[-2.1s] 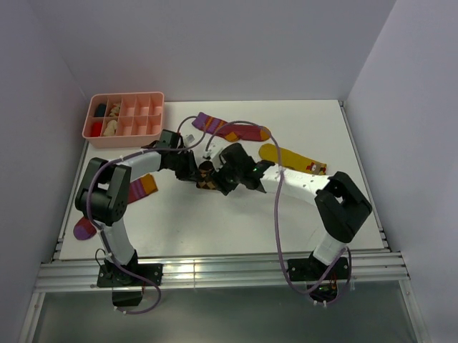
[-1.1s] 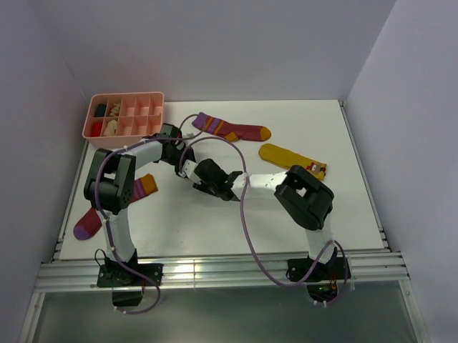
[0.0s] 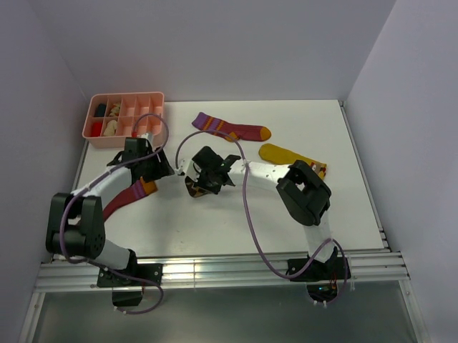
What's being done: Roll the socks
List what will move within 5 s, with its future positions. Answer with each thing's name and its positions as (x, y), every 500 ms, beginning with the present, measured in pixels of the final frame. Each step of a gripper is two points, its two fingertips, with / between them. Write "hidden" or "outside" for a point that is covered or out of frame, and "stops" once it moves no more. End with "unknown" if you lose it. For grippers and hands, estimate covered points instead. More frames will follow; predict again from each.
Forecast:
robot's left gripper: (161, 176)/(173, 172) (174, 183)/(188, 186) (179, 186)/(192, 189) (162, 194)/(171, 189) (178, 186)/(184, 182) (189, 180)/(189, 180) (195, 180)/(195, 180) (188, 177)/(195, 174) (171, 179)/(181, 172) (174, 196)/(184, 185) (178, 194)/(187, 185)
robot's right gripper: (209, 190)/(209, 190) (209, 193)/(209, 193) (207, 194)/(207, 194) (207, 195)/(208, 194) (207, 195)/(207, 194) (206, 200)/(207, 200) (208, 201)/(208, 200) (208, 201)/(208, 201) (207, 201)/(207, 201) (203, 201)/(204, 201) (197, 200)/(197, 200)

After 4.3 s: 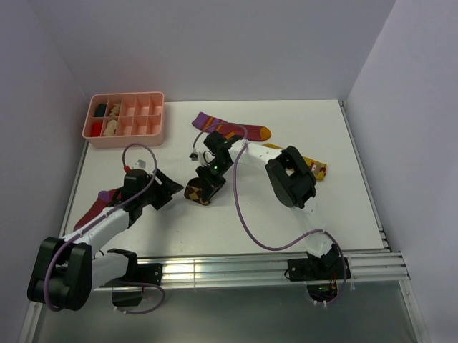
brown argyle sock: (198, 191) (197, 189) (196, 187) (196, 186) hidden hidden (196, 186) (197, 187) (197, 188) (196, 185) (191, 171)
robot's left gripper: (172, 196)/(182, 186) (178, 193)/(188, 183) (180, 190)/(187, 182) (185, 181)/(192, 176) (187, 178)/(195, 173) (188, 179)/(196, 174) (182, 185)/(197, 175) (182, 186)/(196, 175) (186, 187)/(198, 178) (194, 180)/(196, 178) (189, 169)/(192, 168)
robot's right gripper: (205, 201)/(205, 201) (199, 200)/(199, 200) (195, 199)/(196, 199) (200, 189)/(207, 189) (191, 185)/(202, 176) (194, 192)/(202, 185) (198, 191)/(198, 191) (200, 191)/(200, 191) (201, 192)/(201, 192) (200, 192)/(200, 192) (203, 183)/(214, 181)

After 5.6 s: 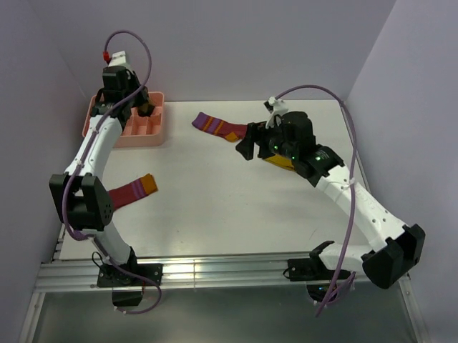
brown argyle sock: (144, 105) (128, 107) (127, 107) (127, 108) (127, 110) (128, 114) stops
robot's left gripper: (140, 95)/(144, 94) (123, 97)/(127, 97) (122, 98)/(125, 98) (125, 101)/(128, 100) (125, 105)/(128, 104) (128, 113)/(131, 113) (131, 117)/(135, 117) (125, 112)/(138, 112) (121, 109)/(139, 106) (116, 103)/(136, 95) (143, 181)/(159, 171)
robot's right gripper: (237, 147)/(255, 142) (245, 147)/(264, 142) (246, 151)/(264, 147) (247, 155)/(265, 151) (248, 155)/(265, 151) (250, 154)/(266, 151) (249, 156)/(265, 153) (250, 156)/(266, 152) (251, 155)/(267, 152) (253, 148)/(270, 145) (252, 159)/(268, 156)

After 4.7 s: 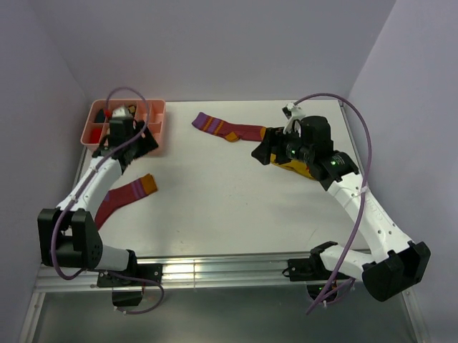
maroon sock with orange cuff: (114, 204) (114, 204) (114, 204) (114, 204) (131, 193) (167, 178) (204, 176) (237, 174) (237, 174) (227, 174) (227, 173)
robot's left gripper: (137, 152)/(154, 143) (151, 177)/(167, 167) (242, 182)/(258, 185) (170, 177)/(186, 170) (145, 184)/(160, 175) (229, 170)/(245, 171) (230, 190)/(245, 196) (215, 193)/(230, 195) (177, 167)/(195, 164) (174, 168)/(191, 170) (200, 177)/(215, 185)
robot's right gripper: (253, 153)/(270, 150) (254, 159)/(270, 156) (259, 158)/(276, 155) (257, 161)/(274, 157) (257, 161)/(274, 158) (258, 162)/(275, 158) (257, 162)/(273, 159) (253, 163)/(261, 162) (231, 181)/(238, 179) (216, 183)/(222, 179) (244, 157)/(262, 152)

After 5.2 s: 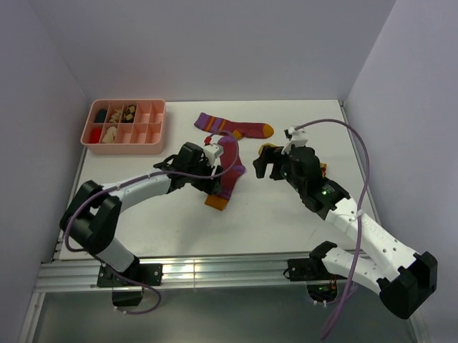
maroon sock with orange cuff: (227, 172) (236, 172) (240, 176) (232, 174) (220, 173) (216, 174) (216, 174) (216, 174) (216, 174) (214, 172) (208, 170)
robot's left gripper: (207, 182)/(220, 189) (228, 195)/(239, 199) (243, 161)/(253, 167) (229, 154)/(239, 157) (198, 164)/(212, 163) (238, 179)/(251, 187) (246, 191)/(256, 200) (245, 190)/(250, 196) (249, 195)/(249, 195) (242, 190)/(242, 190) (232, 187)/(232, 187)
robot's right gripper: (255, 161)/(277, 160) (264, 168)/(286, 170) (271, 165)/(293, 168) (272, 169)/(293, 171) (268, 174)/(289, 177) (283, 173)/(303, 183) (297, 179)/(315, 194) (295, 180)/(313, 194) (289, 178)/(305, 190) (271, 179)/(282, 186) (251, 187)/(255, 189)

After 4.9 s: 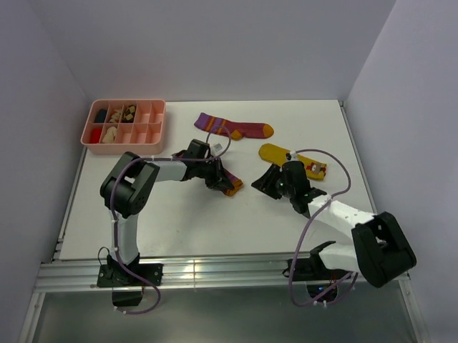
robot's left gripper: (234, 188)/(234, 188) (232, 185)/(232, 185) (231, 186)/(231, 186) (232, 187)/(232, 187) (225, 182)/(233, 179) (226, 180)/(238, 183) (230, 186)/(239, 189) (234, 187)/(234, 187) (228, 187)/(228, 187) stops
robot's right gripper: (253, 184)/(259, 187) (242, 190)/(245, 192) (234, 183)/(237, 186) (232, 179)/(235, 182) (235, 179)/(235, 179) (239, 179)/(239, 179) (239, 180)/(239, 180) (237, 180)/(237, 180) (236, 182)/(240, 186) (236, 183)/(240, 186) (233, 179)/(237, 182)

